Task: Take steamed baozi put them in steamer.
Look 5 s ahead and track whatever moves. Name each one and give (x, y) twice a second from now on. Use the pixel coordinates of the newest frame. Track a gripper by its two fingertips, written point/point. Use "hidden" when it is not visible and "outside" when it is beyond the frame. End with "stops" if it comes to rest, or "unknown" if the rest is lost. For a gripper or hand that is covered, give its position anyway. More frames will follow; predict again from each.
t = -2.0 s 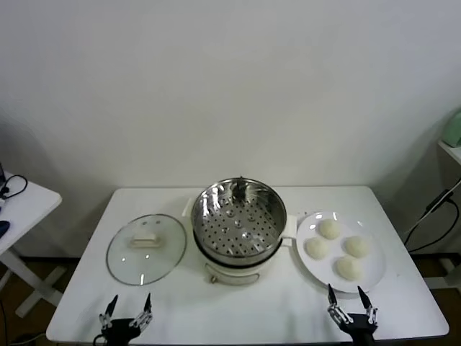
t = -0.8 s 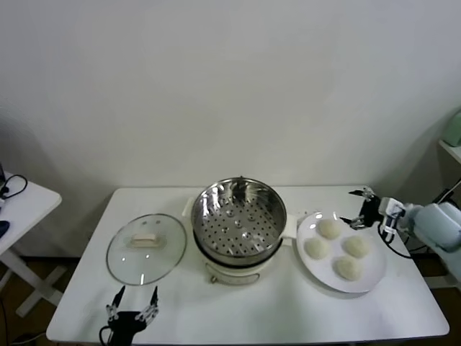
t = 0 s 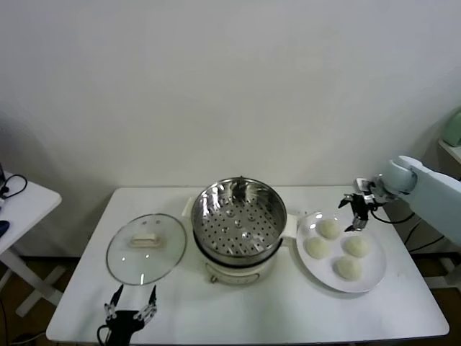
white baozi: (329, 228) (328, 228) (328, 229) (325, 228) (309, 186) (271, 180) (247, 197) (242, 204) stops
robot's left gripper: (122, 287)/(153, 287) (118, 290)/(150, 290) (118, 291)/(150, 291) (116, 292)/(148, 292) (115, 290)/(147, 289) (114, 289)/(146, 289) stops
robot's right gripper: (336, 210)/(342, 233) (329, 217)/(335, 240) (329, 219)/(335, 241) (325, 218)/(330, 236) (309, 176)/(320, 196) (247, 173)/(269, 187) (234, 198)/(256, 204) (231, 202)/(252, 207) (232, 193)/(257, 202) (312, 190)/(333, 212) (328, 221)/(336, 248)

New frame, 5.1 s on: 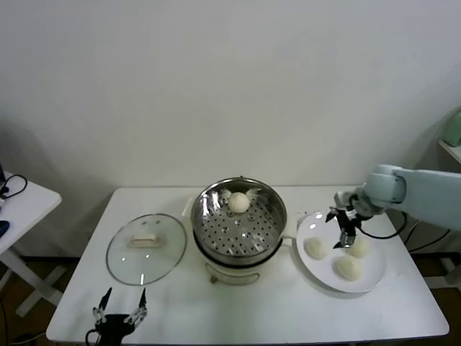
white baozi: (317, 247) (317, 247) (316, 247) (310, 207) (266, 174) (226, 203) (218, 218) stops
robot's right gripper: (325, 225)/(332, 251) (318, 236)/(320, 261) (317, 240)/(317, 258) (315, 192)/(316, 211) (260, 166)/(260, 189) (226, 202)/(227, 222) (218, 211)/(219, 230) (216, 207)/(217, 233) (258, 194)/(264, 222) (337, 225)/(344, 254) (348, 250)/(355, 279)

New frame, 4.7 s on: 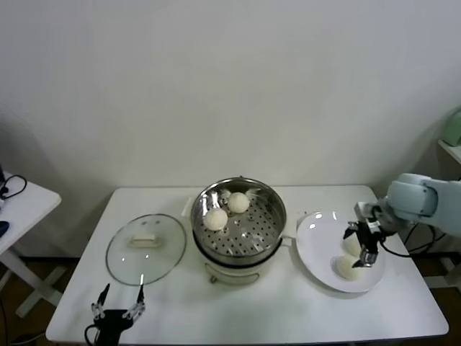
white baozi: (349, 267) (348, 266) (347, 265) (346, 263) (322, 219) (280, 198) (253, 230) (238, 242) stops
robot's right gripper: (344, 241)/(352, 270) (349, 251)/(355, 278) (347, 254)/(352, 281) (343, 256)/(347, 274) (328, 208)/(336, 226) (264, 191)/(282, 206) (244, 231)/(265, 237) (226, 244)/(246, 248) (236, 222)/(265, 232) (317, 191)/(342, 213) (354, 208)/(368, 233)

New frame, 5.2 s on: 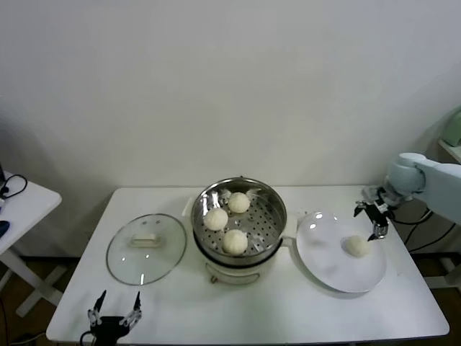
white baozi: (357, 246) (356, 246) (354, 246) (353, 230) (334, 207) (292, 191) (264, 207) (257, 220) stops
robot's left gripper: (104, 293)/(137, 292) (105, 295)/(137, 295) (104, 294)/(137, 295) (102, 293)/(135, 293) (104, 289)/(137, 289) (105, 285)/(138, 285) (103, 284)/(136, 284) (102, 285)/(136, 285) (101, 284)/(135, 284) (104, 280)/(137, 280) (108, 277)/(141, 277)
robot's right gripper: (355, 217)/(368, 241) (353, 230)/(363, 254) (352, 234)/(360, 258) (354, 235)/(361, 254) (338, 199)/(346, 219) (288, 180)/(297, 202) (261, 199)/(268, 220) (253, 215)/(261, 235) (254, 208)/(263, 235) (259, 172)/(256, 200) (281, 156)/(264, 179)

